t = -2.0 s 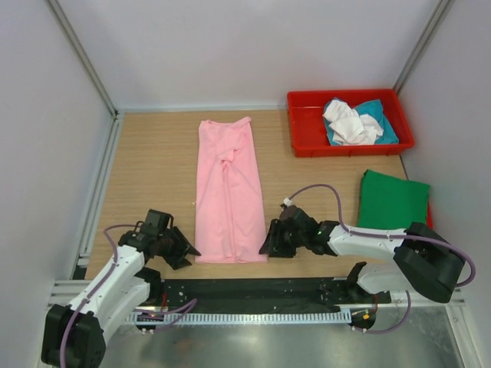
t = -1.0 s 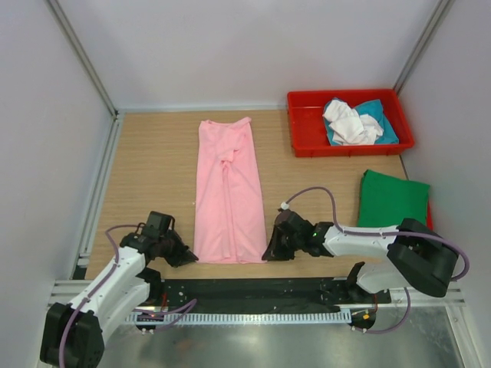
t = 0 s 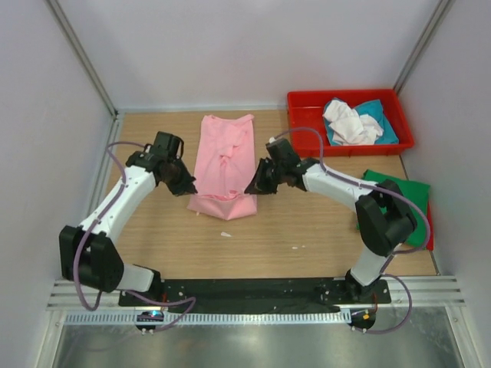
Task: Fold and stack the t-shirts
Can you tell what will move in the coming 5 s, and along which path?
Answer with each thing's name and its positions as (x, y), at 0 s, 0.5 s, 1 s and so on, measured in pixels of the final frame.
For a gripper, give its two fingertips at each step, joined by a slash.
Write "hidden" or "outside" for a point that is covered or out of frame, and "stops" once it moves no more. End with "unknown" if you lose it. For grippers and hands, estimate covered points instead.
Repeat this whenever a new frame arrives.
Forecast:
pink t-shirt: (224, 169) (224, 164) (225, 161) (224, 157) (224, 155) stops
robot's left gripper: (196, 190)/(196, 190) (195, 170)/(195, 170) (195, 167)/(195, 167) (195, 159)/(195, 159) (196, 153)/(196, 153) (195, 154)/(199, 151) (179, 135)/(193, 123) (205, 148)/(205, 148) (204, 156)/(204, 156) (202, 154)/(202, 154) (193, 148)/(204, 142)
robot's right gripper: (247, 192)/(247, 192) (249, 175)/(249, 175) (249, 165)/(249, 165) (248, 161)/(248, 161) (246, 156)/(246, 156) (247, 153)/(251, 156) (245, 124)/(261, 133) (244, 147)/(244, 147) (250, 156)/(250, 156) (252, 152)/(252, 152) (253, 149)/(258, 149)

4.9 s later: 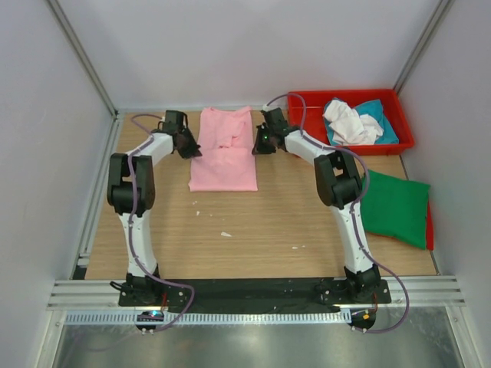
pink t-shirt: (224, 151) (224, 151) (224, 151) (224, 151) (224, 151) (224, 151) (227, 154) (235, 181) (232, 192) (229, 195) (228, 183)
robot's left gripper: (201, 153)/(201, 153) (172, 137)/(190, 123) (179, 204)/(193, 189) (188, 207)/(195, 200) (188, 203)/(195, 197) (190, 193)/(197, 188) (195, 188)/(195, 188) (200, 216)/(200, 216) (196, 231)/(196, 231) (190, 201)/(190, 201) (193, 188)/(193, 188)
robot's right gripper: (253, 152)/(253, 152) (246, 128)/(270, 129) (255, 196)/(276, 200) (249, 191)/(265, 196) (245, 187)/(257, 191) (248, 186)/(256, 188) (254, 189)/(254, 189) (272, 219)/(272, 219) (279, 227)/(279, 227) (266, 190)/(266, 190) (263, 166)/(263, 166)

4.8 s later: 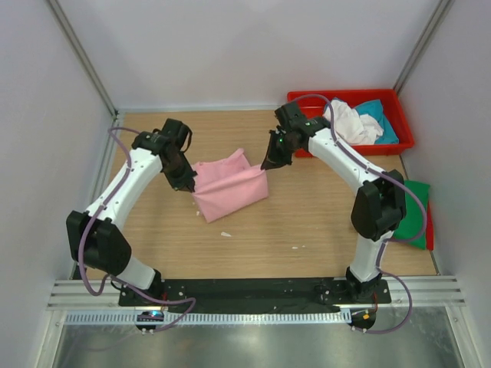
pink t-shirt: (229, 186) (226, 177) (226, 174) (227, 172) stops
robot's left gripper: (193, 189)/(193, 189) (192, 183)/(192, 183) (191, 180)/(191, 180) (191, 173)/(191, 173) (188, 161)/(189, 160) (176, 156)/(190, 142) (201, 148)/(201, 148) (237, 128)/(237, 128) (246, 137)/(246, 137) (252, 140)/(252, 140) (253, 141)/(253, 141)
robot's right gripper: (263, 168)/(263, 168) (263, 159)/(263, 159) (263, 152)/(263, 152) (255, 147)/(255, 147) (244, 138)/(247, 139) (239, 120)/(251, 122) (242, 125)/(242, 125) (249, 157)/(249, 157) (254, 157)/(254, 157) stops

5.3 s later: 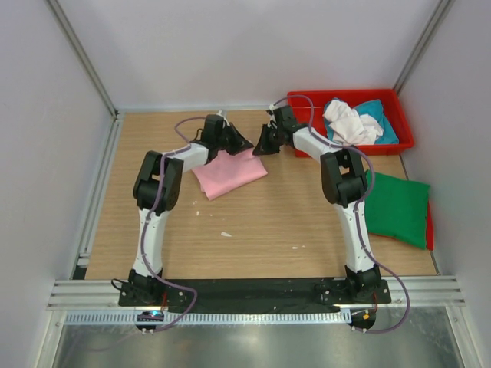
robot's left gripper: (253, 144)/(253, 144) (244, 136)/(244, 136) (234, 125)/(234, 125) (248, 132)/(248, 132) (238, 138)/(238, 138) (229, 134)/(229, 134) (200, 145)/(211, 138) (191, 184)/(205, 173) (194, 171)/(204, 161) (206, 158)/(213, 151) (179, 142)/(195, 128)
robot's right gripper: (253, 153)/(253, 153) (253, 153)/(253, 153) (253, 153)/(253, 153) (252, 156)/(252, 156) (253, 161)/(253, 161) (252, 163)/(252, 163) (247, 136)/(266, 137) (246, 170)/(265, 170) (245, 177)/(260, 177) (245, 200)/(258, 201) (250, 172)/(272, 179)

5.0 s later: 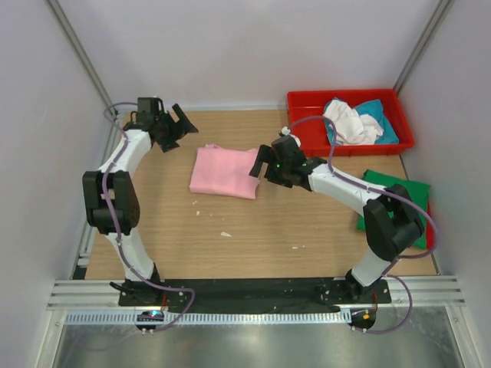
pink t-shirt: (225, 172) (224, 171) (235, 179) (259, 197) (306, 209) (340, 205) (366, 202) (374, 197) (379, 194) (385, 195) (392, 197)
robot's left gripper: (181, 144)/(197, 130) (152, 146)/(171, 130) (138, 150)/(157, 132) (136, 152)/(156, 135) (133, 153)/(154, 137) (133, 153)/(154, 137) (137, 147)/(156, 130) (141, 147)/(159, 130) (139, 146)/(158, 130) (139, 147)/(158, 130) (138, 153)/(158, 137)
robot's right gripper: (251, 174)/(273, 181) (246, 175)/(266, 183) (247, 173)/(248, 174) (273, 189)/(273, 190) (325, 198)/(325, 198) (365, 187)/(365, 187) (389, 183)/(389, 183) (396, 174)/(396, 174) (401, 170)/(402, 170) (407, 174)/(407, 174) (423, 183)/(423, 183)

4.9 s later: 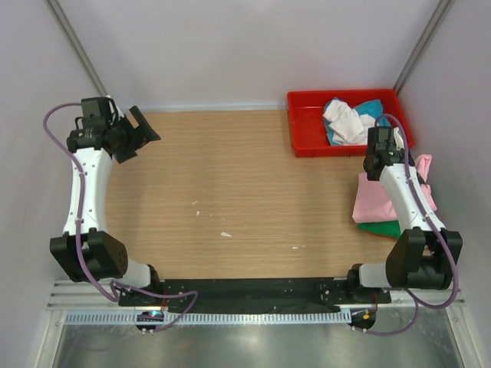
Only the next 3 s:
robot's left gripper: (138, 152)/(158, 137) (140, 155)/(160, 139) (140, 154)/(160, 138) (121, 116)/(143, 99) (118, 129)/(140, 113) (151, 191)/(171, 176) (151, 206)/(170, 190)
robot's right gripper: (422, 182)/(422, 182) (411, 185)/(440, 176) (383, 154)/(414, 160) (374, 86)/(405, 95) (375, 99)/(405, 110) (344, 176)/(369, 184) (342, 187)/(366, 197)

